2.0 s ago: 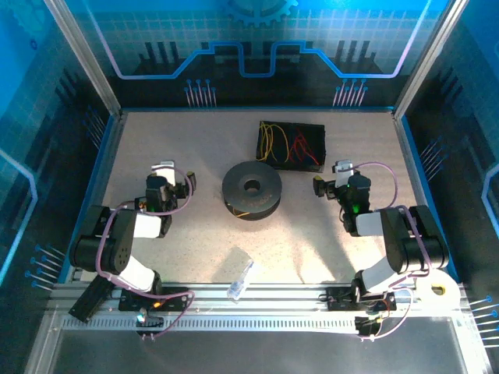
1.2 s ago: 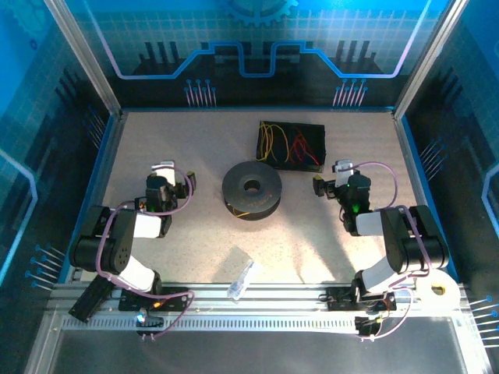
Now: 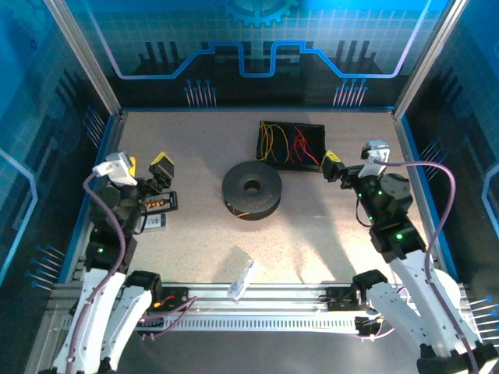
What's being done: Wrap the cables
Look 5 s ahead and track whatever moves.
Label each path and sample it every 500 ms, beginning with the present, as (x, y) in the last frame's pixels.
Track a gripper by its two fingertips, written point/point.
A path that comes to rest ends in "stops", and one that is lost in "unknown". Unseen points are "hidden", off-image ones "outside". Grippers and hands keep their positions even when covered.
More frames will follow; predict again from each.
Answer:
dark grey cable spool: (252, 190) (252, 190) (252, 190) (252, 190) (254, 188) (228, 184) (217, 182) (222, 181) (227, 179) stops
yellow cable: (271, 141) (271, 141) (271, 141) (271, 141) (271, 141) (271, 141) (271, 141) (272, 141) (272, 142) (275, 130) (287, 118)
robot's left gripper: (135, 158)/(164, 153) (146, 179)/(168, 166) (183, 184)/(200, 170) (217, 184)/(223, 174) (233, 177)/(233, 177) (217, 173)/(217, 173) (209, 163)/(210, 163) (228, 167)/(229, 167) (227, 162)/(238, 163) (214, 152)/(244, 154) (213, 150)/(243, 152)
robot's right gripper: (330, 152)/(362, 148) (336, 167)/(362, 171) (301, 183)/(323, 184) (292, 188)/(313, 188) (292, 190)/(314, 190) (289, 183)/(311, 183) (275, 151)/(285, 151) (262, 136)/(269, 135) (263, 139)/(266, 139) (269, 132)/(270, 132) (285, 117)/(285, 117)

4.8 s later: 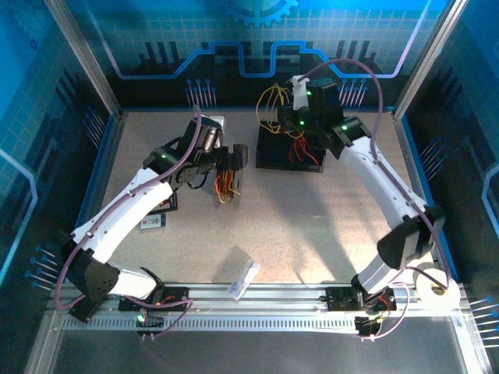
yellow cable: (278, 111) (299, 127) (298, 133) (288, 143) (287, 147) (286, 150) (286, 154) (285, 157) (279, 153) (275, 152) (278, 138)
robot's left gripper: (212, 151)/(242, 153) (218, 145)/(243, 147) (244, 149)/(258, 147) (248, 149)/(257, 147) (236, 149)/(247, 147) (254, 152)/(259, 151) (250, 143)/(250, 143) (240, 139)/(240, 140) (240, 118)/(240, 118) (248, 121)/(248, 121) (244, 118)/(244, 119)
robot's right gripper: (279, 112)/(280, 112) (309, 128)/(310, 128) (318, 133)/(318, 133) (306, 143)/(306, 143) (302, 146)/(302, 146) (300, 148)/(300, 148) (305, 159)/(305, 159) (315, 167)/(315, 167) (304, 180)/(304, 179) (296, 182)/(296, 182) (292, 186)/(308, 173)

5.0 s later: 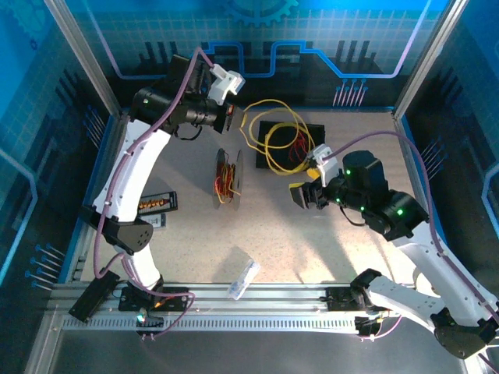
yellow cable: (278, 138) (281, 145) (283, 147) (287, 147) (291, 146) (293, 139) (290, 123) (290, 126) (293, 141) (296, 157) (305, 156)
robot's left gripper: (244, 118)/(244, 119) (245, 124)/(245, 124) (247, 127)/(247, 127) (248, 128)/(248, 128) (253, 142)/(253, 142) (261, 150)/(261, 151) (228, 120)/(229, 120) (187, 93)/(188, 93) (173, 95)/(173, 95) (245, 114)/(245, 115) (254, 115)/(254, 116)
robot's right gripper: (292, 186)/(308, 173) (321, 155)/(334, 150) (317, 138)/(323, 141) (292, 155)/(297, 156) (301, 136)/(302, 136) (322, 122)/(322, 122) (363, 135)/(364, 135) (366, 150)/(367, 151) (374, 163)/(374, 164) (347, 174)/(355, 184) (336, 141)/(353, 147)

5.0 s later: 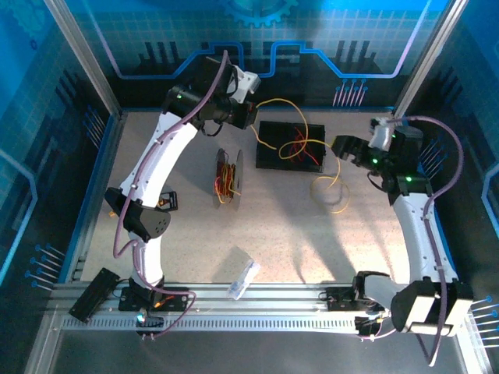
yellow cable: (305, 156) (307, 162) (308, 158) (307, 156) (303, 156) (305, 160) (304, 161) (296, 163) (288, 167) (288, 171) (288, 172)
robot's left gripper: (254, 116)/(254, 116) (260, 129)/(260, 129) (257, 128)/(268, 135) (245, 141)/(268, 141) (262, 139)/(271, 136) (256, 137)/(256, 137) (233, 142)/(250, 153) (200, 150)/(230, 156) (185, 163)/(213, 160) (197, 161)/(224, 160) (205, 160)/(223, 161)
robot's right gripper: (334, 141)/(351, 146) (294, 125)/(312, 115) (299, 126)/(299, 126) (300, 119)/(301, 118) (299, 123)/(300, 123) (310, 130)/(311, 129) (314, 128)/(314, 128) (301, 131)/(301, 131) (281, 143)/(282, 144) (277, 149)/(277, 149) (274, 151)/(275, 152)

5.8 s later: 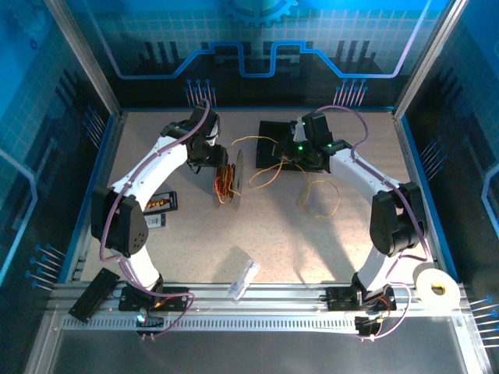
dark grey cable spool: (228, 179) (227, 180) (225, 178) (218, 167) (215, 164) (217, 164) (220, 165) (222, 165) stops
yellow cable: (287, 173) (286, 173) (286, 172) (282, 164) (274, 161) (271, 164) (274, 164) (278, 162) (283, 159) stops
robot's left gripper: (208, 161)/(221, 162) (215, 162)/(218, 162) (215, 160)/(216, 160) (207, 152)/(209, 152) (201, 146)/(202, 146) (202, 146)/(204, 146) (206, 147)/(207, 147) stops
robot's right gripper: (274, 153)/(274, 153) (272, 155)/(272, 155) (267, 152)/(269, 153) (269, 146)/(283, 139) (278, 160)/(287, 147) (271, 167)/(279, 145) (266, 166)/(269, 147) (264, 164)/(266, 147) (275, 170)/(280, 147) (277, 166)/(282, 142) (276, 163)/(279, 144)

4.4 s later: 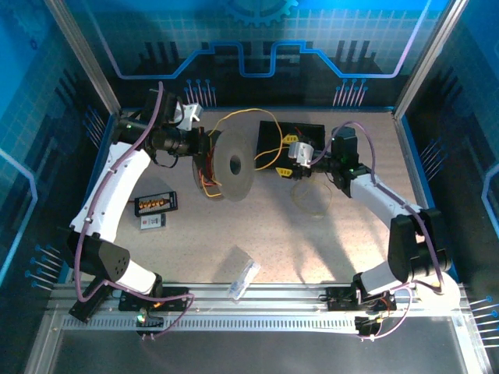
dark grey cable spool: (223, 165) (224, 164) (224, 162) (223, 155) (218, 145) (222, 147) (225, 148) (226, 148) (228, 148) (221, 131) (197, 102)
yellow cable: (281, 157) (280, 157) (279, 157) (277, 151) (274, 138) (270, 142) (269, 145) (270, 146) (271, 148) (268, 152) (266, 160)
robot's left gripper: (208, 146)/(209, 146) (209, 146)/(210, 146) (210, 144)/(211, 144) (201, 134)/(202, 134) (199, 129)/(200, 129) (204, 131)/(205, 131) (205, 134)/(206, 133) (206, 134)/(207, 134) (209, 133)/(209, 132) (207, 126)/(208, 125) (169, 96)/(169, 95)
robot's right gripper: (277, 167)/(282, 143) (276, 163)/(279, 142) (278, 160)/(279, 151) (283, 160)/(283, 160) (278, 151)/(290, 125) (279, 144)/(282, 128) (267, 150)/(269, 132) (263, 154)/(265, 138) (264, 151)/(265, 138) (268, 153)/(268, 152) (275, 165)/(275, 164)

